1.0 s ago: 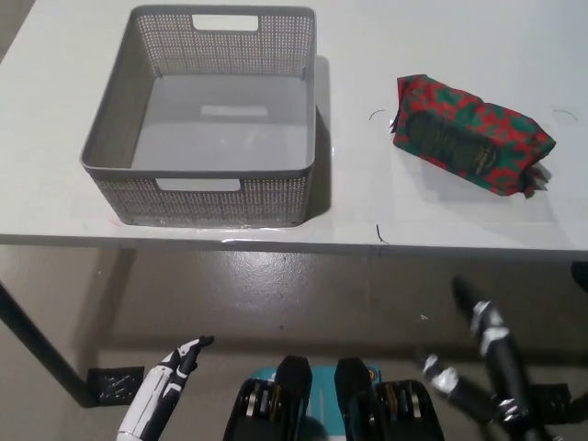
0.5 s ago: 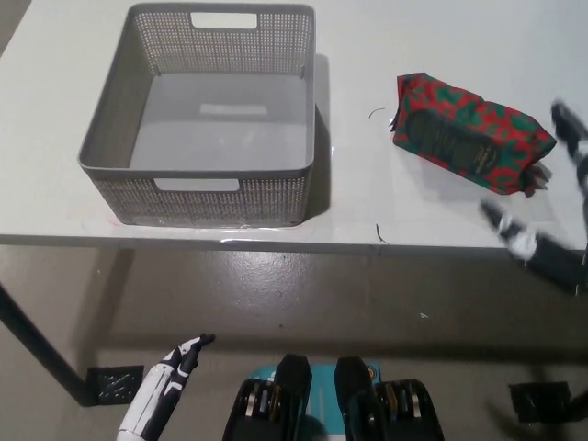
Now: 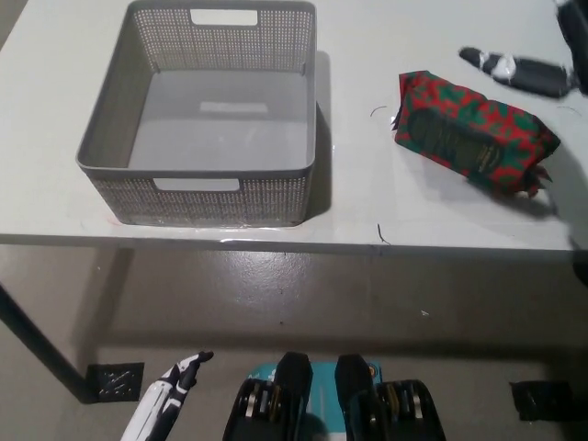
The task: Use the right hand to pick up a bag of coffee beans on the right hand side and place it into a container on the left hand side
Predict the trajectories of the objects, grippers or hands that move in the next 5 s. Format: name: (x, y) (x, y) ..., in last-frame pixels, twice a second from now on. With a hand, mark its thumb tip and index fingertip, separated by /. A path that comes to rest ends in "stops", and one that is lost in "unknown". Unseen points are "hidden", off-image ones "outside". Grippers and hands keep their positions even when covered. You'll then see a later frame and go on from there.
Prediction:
red and green coffee bag: (475, 134) (475, 134) (475, 134) (475, 134) (471, 137) (464, 125) (441, 58) (419, 2) hidden (175, 69) (204, 127)
left hand: (198, 362)/(212, 354) (198, 363)/(213, 356) (197, 360)/(211, 353) (191, 355)/(205, 347) (191, 352)/(205, 345) (192, 351)/(207, 343) (195, 354)/(212, 341) (204, 360)/(220, 344) (216, 363)/(229, 345) (224, 361)/(234, 343) (223, 360)/(234, 342)
right hand: (461, 53)/(544, 0) (446, 49)/(483, 11) (451, 90)/(462, 39) (453, 156)/(472, 104) (450, 163)/(467, 114) (453, 144)/(468, 93) (431, 61)/(449, 34) (409, 0)/(427, 0) outside (141, 4)/(181, 0) (198, 33)/(254, 0)

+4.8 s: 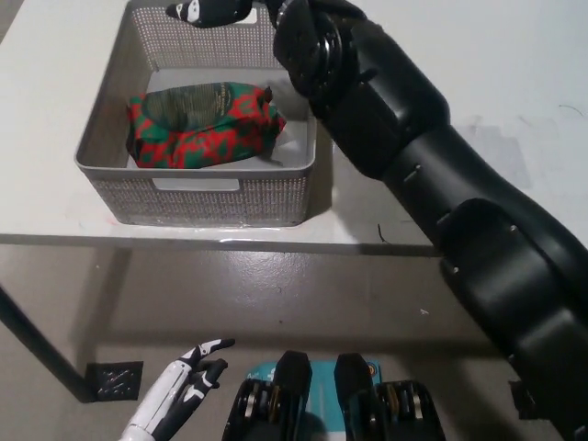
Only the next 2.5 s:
left hand: (223, 360)/(234, 342) (223, 361)/(233, 342) (220, 360)/(231, 342) (200, 352)/(211, 333) (189, 318)/(202, 301) (188, 309)/(203, 290)
right hand: (167, 11)/(225, 0) (243, 67)/(297, 0) (334, 146)/(386, 24) (392, 319)/(447, 232) (382, 340)/(428, 265) (366, 363)/(412, 275)

